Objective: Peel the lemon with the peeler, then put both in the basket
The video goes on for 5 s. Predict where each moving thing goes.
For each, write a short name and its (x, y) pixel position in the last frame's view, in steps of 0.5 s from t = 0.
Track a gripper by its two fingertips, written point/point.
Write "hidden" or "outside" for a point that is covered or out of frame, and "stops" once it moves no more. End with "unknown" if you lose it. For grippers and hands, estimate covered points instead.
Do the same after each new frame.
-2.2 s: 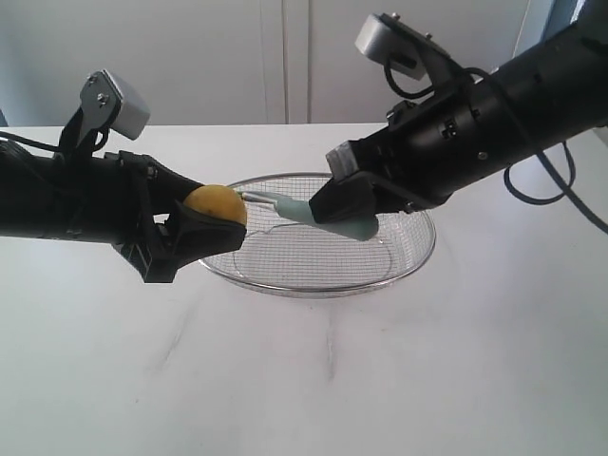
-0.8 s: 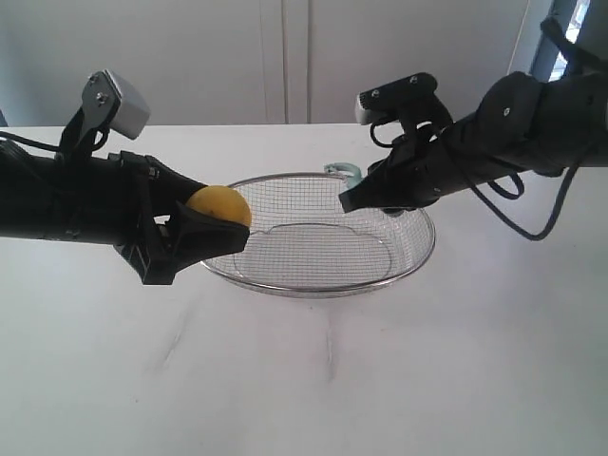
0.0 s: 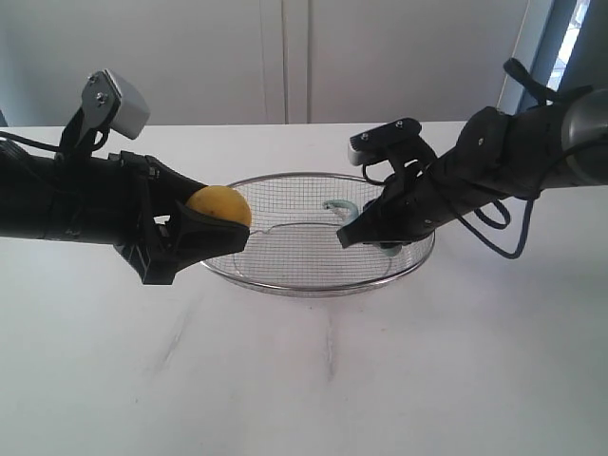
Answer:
yellow lemon: (219, 215) (219, 215) (219, 216) (219, 216) (213, 191) (216, 170) (244, 208) (271, 211) (299, 215) (324, 210) (340, 230)
teal peeler: (365, 228) (329, 239) (293, 250) (293, 250) (293, 250) (293, 250) (293, 250) (293, 250) (293, 250) (288, 255) (287, 256)
robot's left gripper: (218, 205)/(248, 237) (219, 205)/(249, 238) (220, 206)/(249, 238) (220, 206)/(249, 239) (207, 192)/(241, 219) (193, 176)/(233, 188) (235, 205)/(275, 217) (295, 190)/(334, 215) (295, 203)/(333, 228) (292, 205)/(336, 234) (301, 193)/(304, 195)
robot's right gripper: (361, 237)/(379, 230) (359, 243)/(380, 233) (360, 195)/(382, 185) (421, 94)/(421, 94) (438, 70)/(438, 70) (470, 74)/(471, 74) (527, 68)/(527, 68) (536, 67)/(536, 67) stops

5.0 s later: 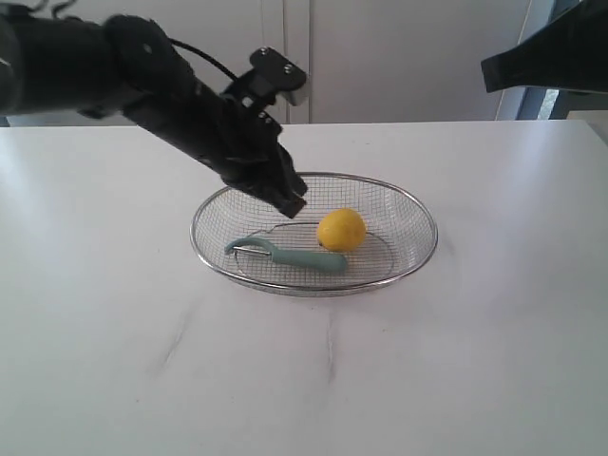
robot's left gripper: (301, 193)/(304, 195) (111, 191)/(113, 193) outside outside outside outside outside outside outside outside outside

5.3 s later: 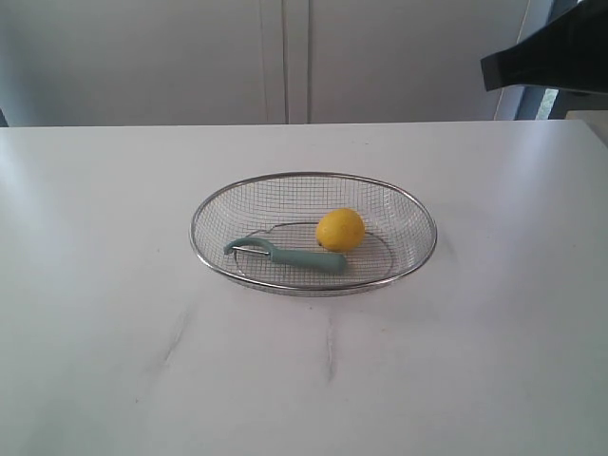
robot's right gripper: (537, 69)/(537, 69) outside outside outside outside outside outside outside outside outside outside

